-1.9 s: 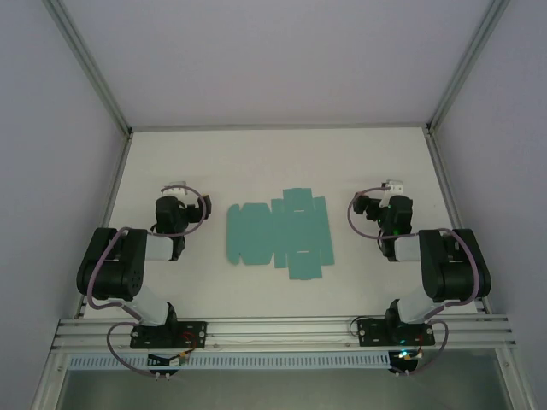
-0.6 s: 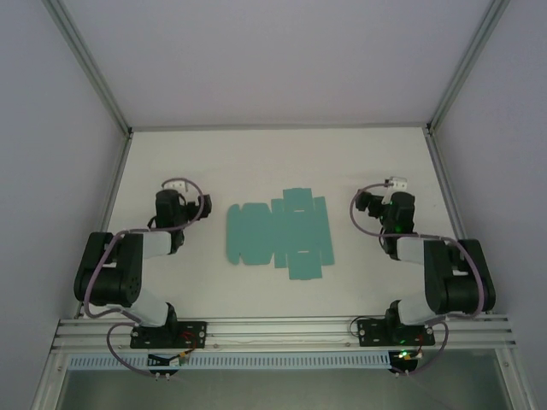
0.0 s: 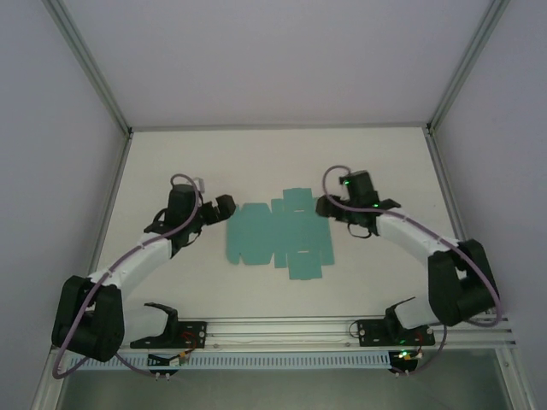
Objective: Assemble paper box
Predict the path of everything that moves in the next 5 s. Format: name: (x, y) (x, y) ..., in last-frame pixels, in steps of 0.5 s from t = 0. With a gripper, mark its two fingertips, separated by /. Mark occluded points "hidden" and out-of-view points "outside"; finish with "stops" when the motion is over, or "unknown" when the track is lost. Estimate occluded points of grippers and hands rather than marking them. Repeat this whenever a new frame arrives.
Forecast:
teal paper box: (281, 233) (280, 231) (282, 225) (282, 211) (278, 187) (274, 184) (274, 185) (281, 199) (276, 219) (275, 230) (275, 232)
robot's left gripper: (203, 206)/(228, 199) (219, 231)/(241, 223) (241, 226)/(249, 222) (248, 207)/(249, 207) (236, 190)/(236, 190) (231, 190)/(232, 190) (232, 191)/(232, 191) (181, 218)/(209, 206) (193, 210)/(222, 201) (237, 177)/(261, 168) (257, 188)/(278, 180)
robot's right gripper: (322, 204)/(339, 207) (315, 226)/(323, 228) (312, 220)/(319, 223) (316, 215)/(331, 220) (334, 193)/(347, 199) (330, 192)/(333, 194) (329, 196)/(329, 196) (325, 203)/(325, 203) (312, 193)/(312, 193) (299, 196)/(299, 196) (301, 193)/(301, 193)

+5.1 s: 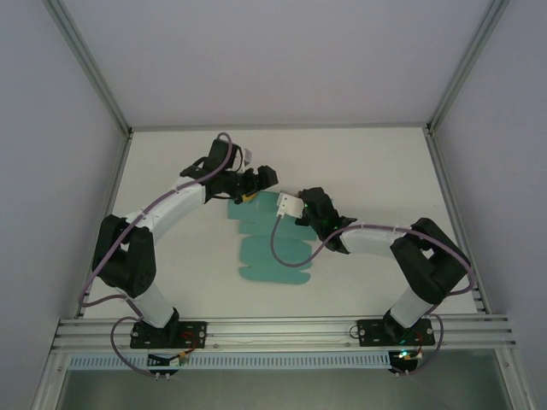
teal paper box: (275, 231) (269, 222) (271, 222) (273, 222) (273, 223) (272, 223) (273, 225) (274, 225) (273, 227) (272, 231) (271, 232)
robot's left gripper: (257, 189)/(277, 180) (271, 179)/(277, 174) (248, 189)/(268, 180) (207, 213)/(227, 207) (235, 210)/(246, 210) (245, 213)/(252, 214) (256, 209)/(260, 211) (258, 210)/(258, 210) (257, 209)/(257, 209) (259, 216)/(259, 216) (242, 217)/(253, 213)
robot's right gripper: (301, 193)/(301, 193) (302, 186)/(302, 186) (305, 187)/(305, 187) (310, 191)/(310, 191) (308, 192)/(308, 192) (307, 193)/(307, 193) (307, 193)/(307, 193) (309, 194)/(309, 194) (300, 201)/(300, 201) (295, 208)/(295, 208) (293, 203)/(293, 203)

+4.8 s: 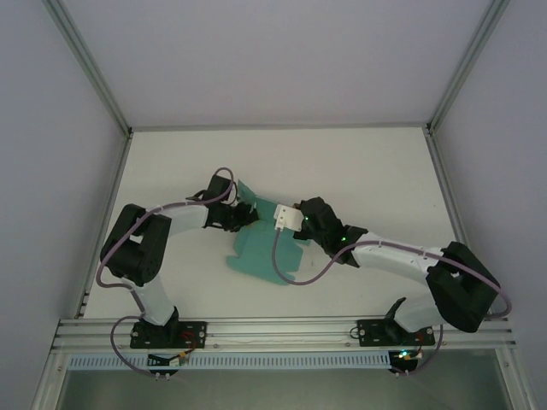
teal paper box: (271, 233) (271, 230) (270, 227) (270, 225) (270, 221) (270, 218) (271, 218) (272, 218) (273, 218) (277, 219) (279, 219)
robot's left gripper: (252, 219)/(259, 217) (221, 216)/(244, 210) (233, 200)/(255, 195) (237, 200)/(256, 194) (218, 181)/(239, 176) (222, 182)/(234, 188) (222, 184)/(230, 191) (224, 177)/(230, 185) (232, 189)/(232, 189) (242, 200)/(243, 200) (255, 208)/(258, 209)
robot's right gripper: (294, 207)/(294, 207) (295, 197)/(295, 197) (290, 197)/(290, 197) (285, 197)/(285, 197) (284, 194)/(284, 194) (284, 191)/(284, 191) (286, 192)/(286, 192) (288, 192)/(288, 192) (289, 191)/(289, 191) (289, 189)/(289, 189) (295, 192)/(295, 192)

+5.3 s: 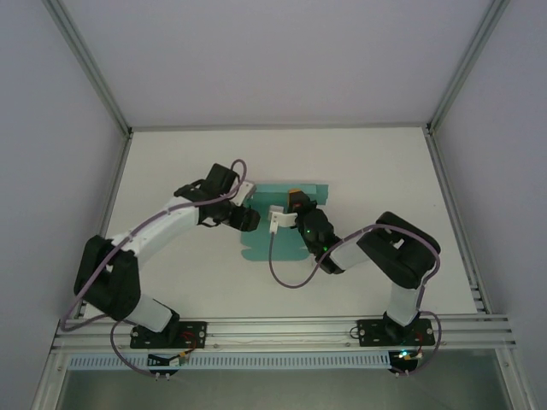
teal paper box: (279, 219) (278, 221) (278, 221) (283, 229) (285, 226) (284, 206) (280, 207) (282, 207) (288, 207) (290, 210) (293, 212)
robot's left gripper: (240, 210)/(255, 219) (182, 196)/(213, 193) (209, 201)/(226, 198) (230, 215)/(244, 215) (245, 216)/(256, 218) (227, 193)/(246, 193) (228, 182)/(245, 184) (244, 186)/(244, 186) (249, 190)/(249, 190) (258, 189)/(258, 189) (260, 189)/(260, 189)
robot's right gripper: (294, 189)/(294, 189) (293, 193)/(293, 193) (294, 193)/(294, 193) (296, 200)/(296, 200) (297, 200)/(297, 200) (298, 177)/(298, 177) (295, 180)/(295, 180) (295, 180)/(295, 180) (295, 197)/(309, 172) (320, 203)/(334, 175) (314, 189)/(320, 169)

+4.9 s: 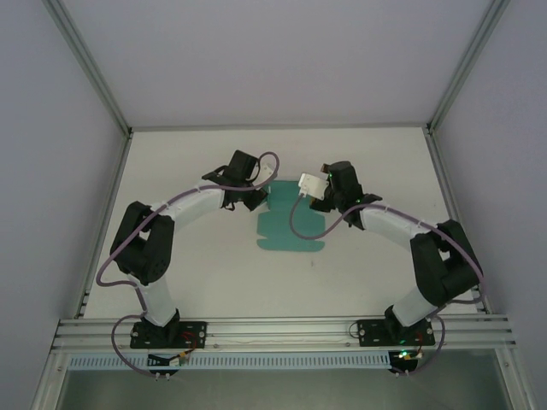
teal paper box: (292, 212) (292, 212) (289, 209) (281, 203) (279, 197) (281, 198) (284, 200) (286, 201) (289, 199) (292, 196) (288, 204)
robot's left gripper: (260, 189)/(260, 189) (261, 188)/(261, 189) (241, 178)/(263, 195) (203, 168)/(233, 172) (207, 169)/(230, 167) (228, 189)/(243, 188) (247, 194)/(261, 196) (245, 194)/(260, 197) (257, 184)/(272, 189) (265, 178)/(279, 183) (268, 183)/(273, 185)
robot's right gripper: (315, 194)/(323, 170) (312, 180)/(313, 179) (313, 171)/(313, 171) (302, 179)/(303, 178) (300, 170)/(300, 170) (300, 171)/(300, 170) (300, 172)/(300, 172) (302, 176)/(302, 176) (305, 172)/(305, 172) stops

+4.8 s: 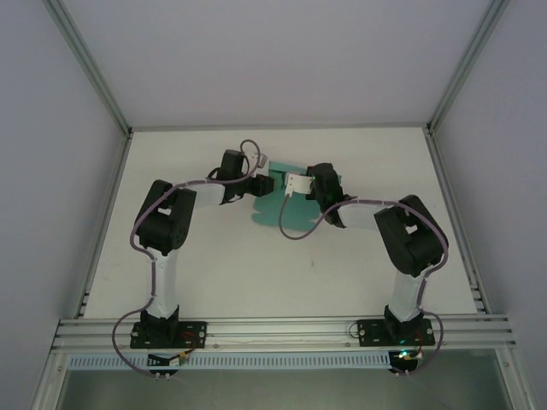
teal paper box: (293, 195) (280, 218) (274, 228) (272, 228) (271, 229) (271, 229) (271, 228) (273, 227) (275, 225) (272, 228) (272, 230)
robot's left gripper: (272, 179)/(276, 181) (258, 194)/(266, 197) (224, 206)/(251, 210) (178, 209)/(208, 200) (204, 211)/(232, 209) (234, 210)/(257, 216) (247, 208)/(259, 212) (251, 207)/(259, 209) (249, 206)/(264, 208) (191, 202)/(222, 195) (217, 216)/(239, 214)
robot's right gripper: (310, 170)/(310, 170) (301, 189)/(301, 189) (293, 197)/(293, 197) (293, 197)/(293, 197) (289, 197)/(289, 197) (288, 197)/(288, 197) (289, 197)/(289, 197) (292, 196)/(292, 196) (295, 195)/(295, 195) (290, 198)/(290, 198) (289, 198)/(289, 198)

